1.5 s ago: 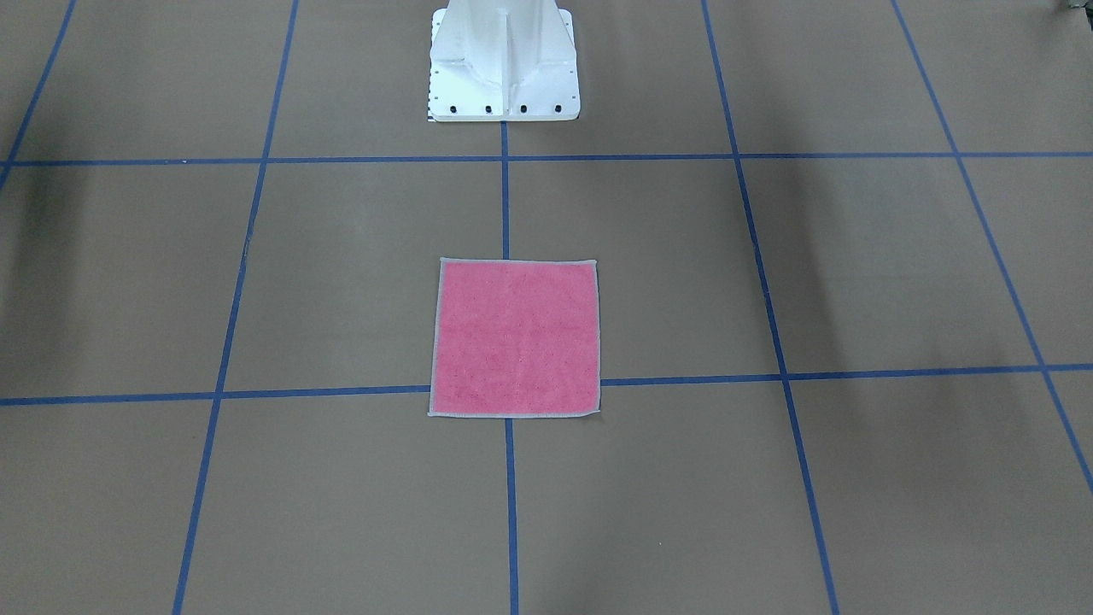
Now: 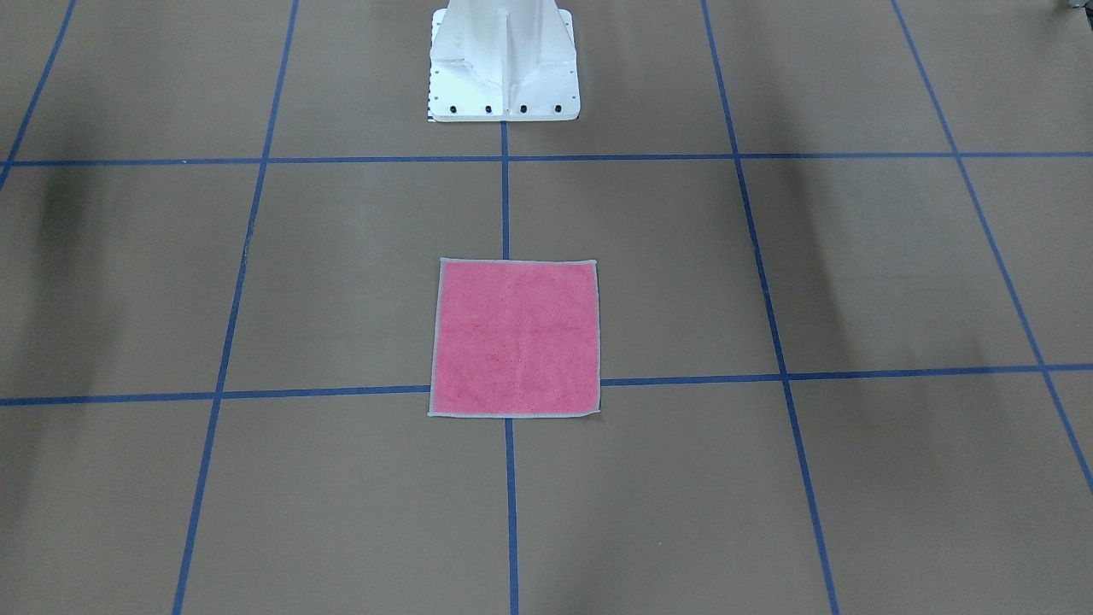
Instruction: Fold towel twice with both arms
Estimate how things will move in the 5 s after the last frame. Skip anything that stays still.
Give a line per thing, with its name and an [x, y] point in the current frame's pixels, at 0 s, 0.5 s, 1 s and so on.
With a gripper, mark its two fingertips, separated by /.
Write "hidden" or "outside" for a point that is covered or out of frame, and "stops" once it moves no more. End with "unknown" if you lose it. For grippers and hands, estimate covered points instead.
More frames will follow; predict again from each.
robot's left gripper: outside outside/[1071, 232] [1078, 250]/[1029, 249] [1053, 255]/[1004, 255] stops
robot's right gripper: [16, 255]/outside [210, 272]/[157, 273] [381, 252]/[336, 244] [454, 238]/[415, 225] [468, 250]/[437, 235] [464, 259]/[436, 245] [460, 267]/[438, 255] [460, 270]/[438, 258] stops

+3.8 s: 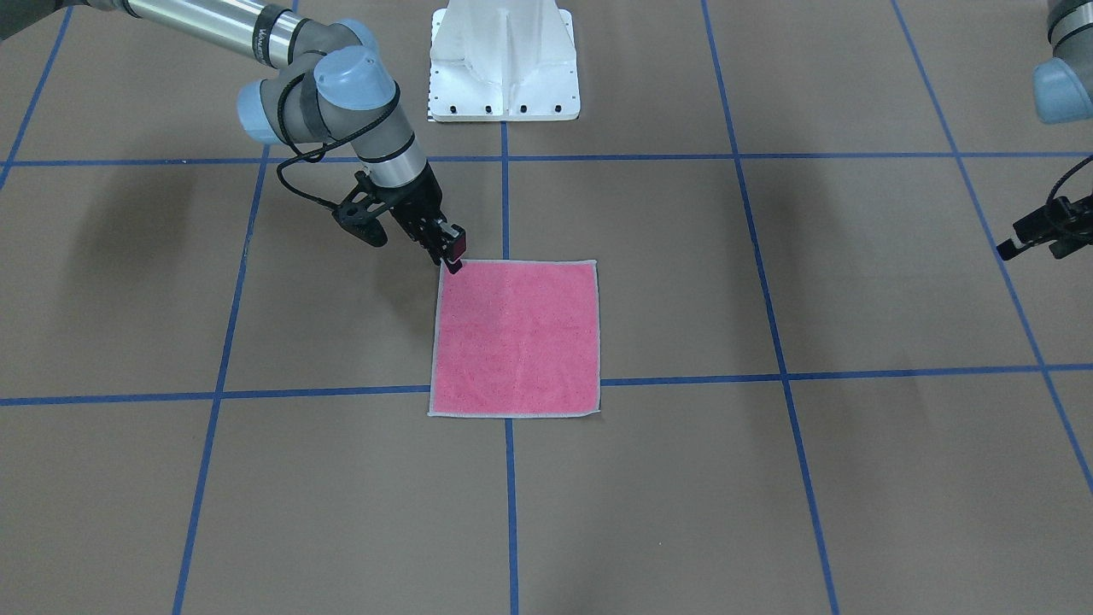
pink and grey towel: [516, 337] [516, 337] [516, 337] [516, 337] [516, 337] [513, 333] [505, 325] [498, 317] [490, 308] [483, 300] [475, 291]
robot's left gripper: [1049, 255]/[1001, 255] [1049, 255]/[1001, 255] [1049, 255]/[1001, 256] [1049, 256]/[1001, 256] [1049, 256]/[1001, 256] [1050, 257]/[1001, 257] [1047, 260]/[998, 261] [970, 282]/[925, 290] [810, 277]/[770, 290] [666, 231]/[628, 243] [600, 207]/[562, 217]
robot's right gripper: [457, 270]/[440, 260] [452, 270]/[442, 264] [451, 269]/[442, 264] [452, 268]/[442, 263] [454, 266]/[445, 261] [449, 262]/[449, 262] [449, 260]/[448, 259] [433, 240]/[432, 240] [422, 223]/[422, 223] [413, 215]/[413, 215] [408, 211]/[408, 210]

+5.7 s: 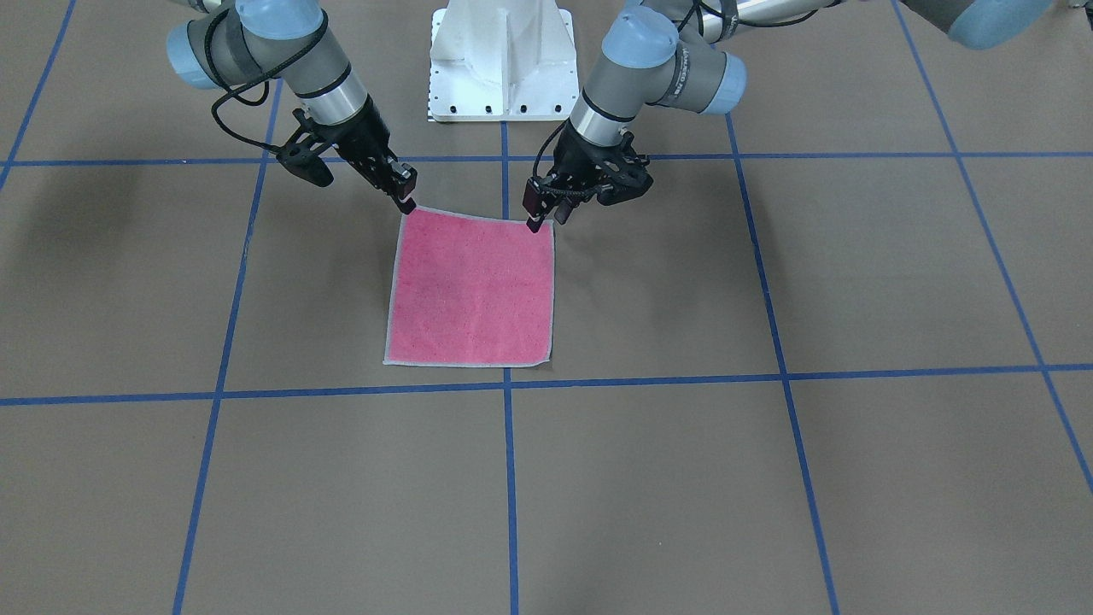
pink and grey towel: [473, 289] [473, 289] [473, 289] [473, 289] [473, 289] [473, 289] [473, 289] [477, 284] [486, 275] stops
robot's left gripper: [556, 222]/[530, 230] [560, 224]/[537, 231] [558, 224]/[539, 230] [555, 225]/[541, 229] [553, 224]/[542, 228] [551, 224]/[543, 226] [547, 225]/[546, 225] [548, 218]/[548, 218] [561, 202]/[561, 202] [558, 196]/[558, 196] [553, 191]/[553, 191]
robot's right gripper: [410, 210]/[410, 210] [412, 209]/[411, 208] [412, 208]/[411, 208] [411, 208]/[411, 208] [411, 208]/[411, 208] [411, 208]/[411, 208] [412, 208]/[411, 208] [412, 208]/[412, 208] [418, 202]/[417, 201] [425, 193]/[424, 192] [429, 190]/[429, 190]

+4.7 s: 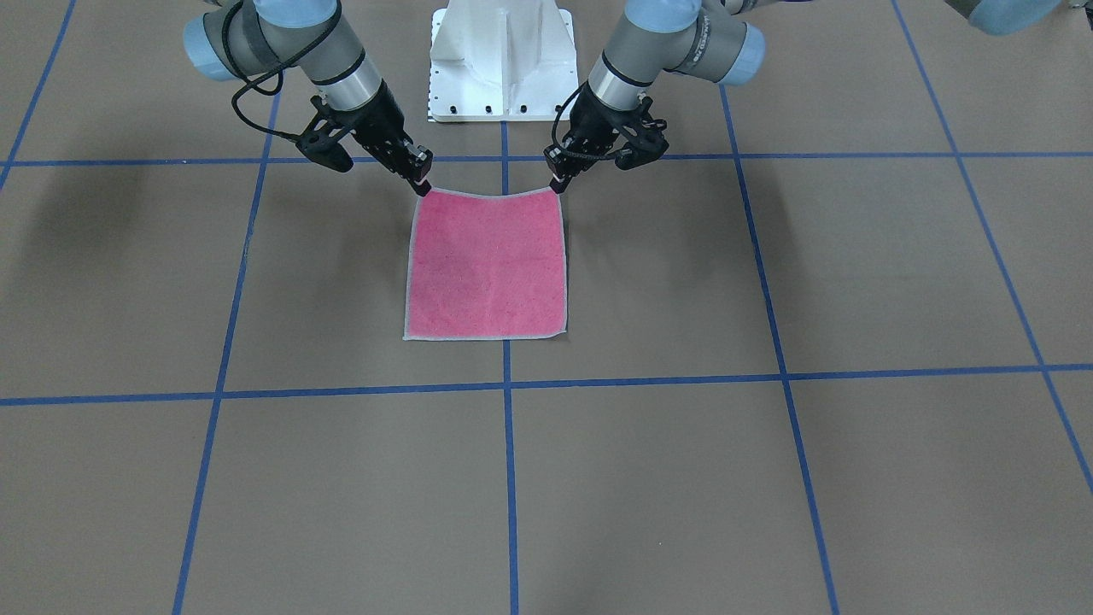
pink and grey towel: [487, 265] [487, 270] [487, 276] [487, 283] [487, 290] [487, 295] stops
robot's left gripper: [554, 191]/[554, 191] [555, 197]/[555, 198] [555, 237]/[555, 237] [559, 265]/[559, 265] [566, 284]/[566, 285] [572, 302]/[572, 303] [568, 310]/[568, 310] [567, 315]/[567, 315] stops
robot's right gripper: [426, 192]/[426, 191] [431, 200]/[430, 200] [428, 239]/[428, 239] [422, 263]/[421, 263] [423, 277]/[423, 277] [418, 288]/[418, 287] [418, 298]/[417, 298] [412, 305]/[412, 305] stops

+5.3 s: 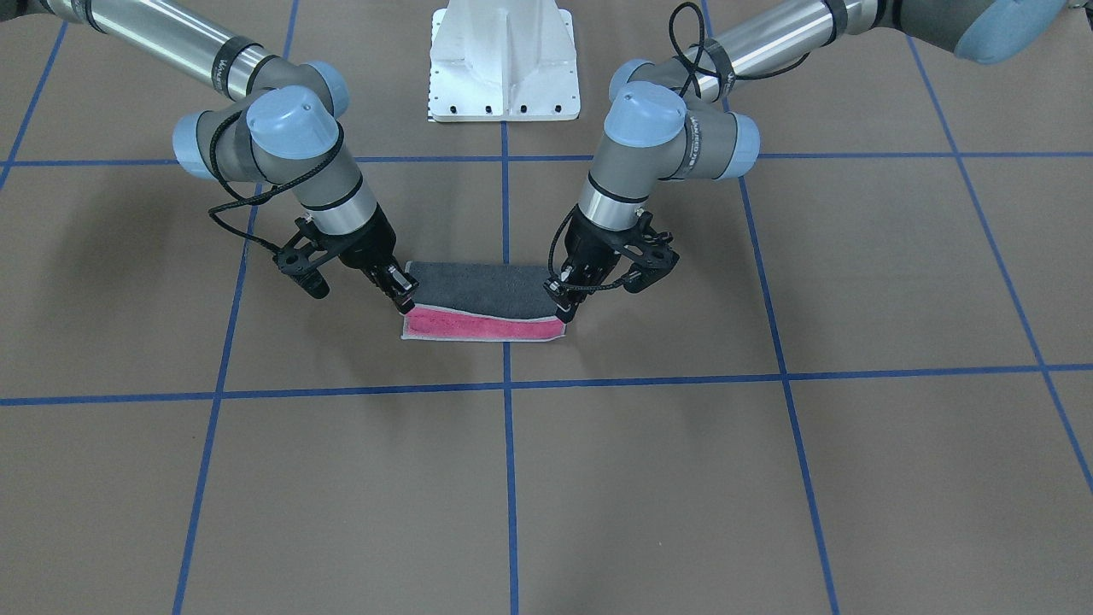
robot's left gripper: [562, 320]/[562, 320] [563, 321]/[563, 322] [561, 322]/[556, 325] [573, 326]/[546, 341] stops
robot's right gripper: [407, 308]/[407, 308] [406, 309]/[405, 309] [408, 312]/[402, 307] [415, 314]/[398, 301] [426, 296]/[408, 279] [435, 275]/[419, 256] [434, 278]/[418, 254] [436, 276]/[422, 254] [435, 271]/[426, 256] [432, 263]/[432, 263] [429, 257]/[429, 257]

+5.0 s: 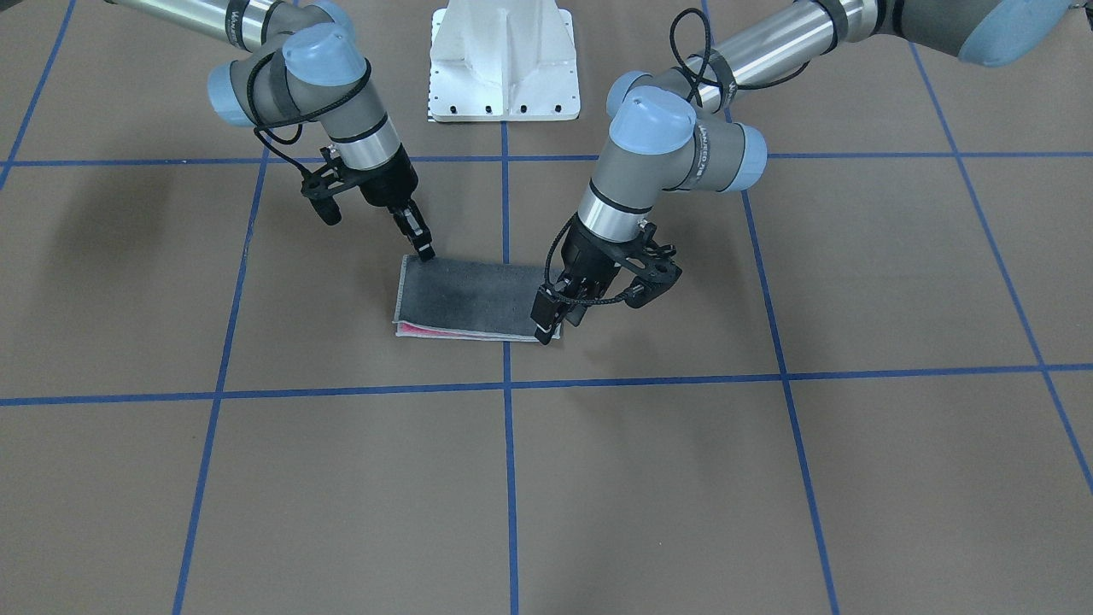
pink and grey towel: [478, 299] [475, 272] [471, 244] [470, 233] [470, 234] [472, 237] [475, 240] [478, 244] [485, 266] [492, 290] [497, 307]
robot's left gripper: [570, 325]/[541, 341] [559, 305]/[529, 319] [564, 284]/[536, 298] [549, 256]/[524, 266] [548, 244]/[528, 253] [546, 248]/[530, 254] [536, 251]/[536, 252] [537, 271]/[537, 272] [527, 344]/[526, 344] [533, 362]/[516, 369] [572, 321]/[540, 334]
robot's right gripper: [428, 256]/[428, 256] [432, 200]/[432, 200] [454, 165]/[451, 161] [448, 185]/[429, 162] [444, 195]/[418, 163] [443, 195]/[416, 164] [440, 197]/[414, 165] [436, 202]/[411, 170] [428, 211]/[404, 178] [424, 216]/[400, 183] [414, 227]/[390, 194]

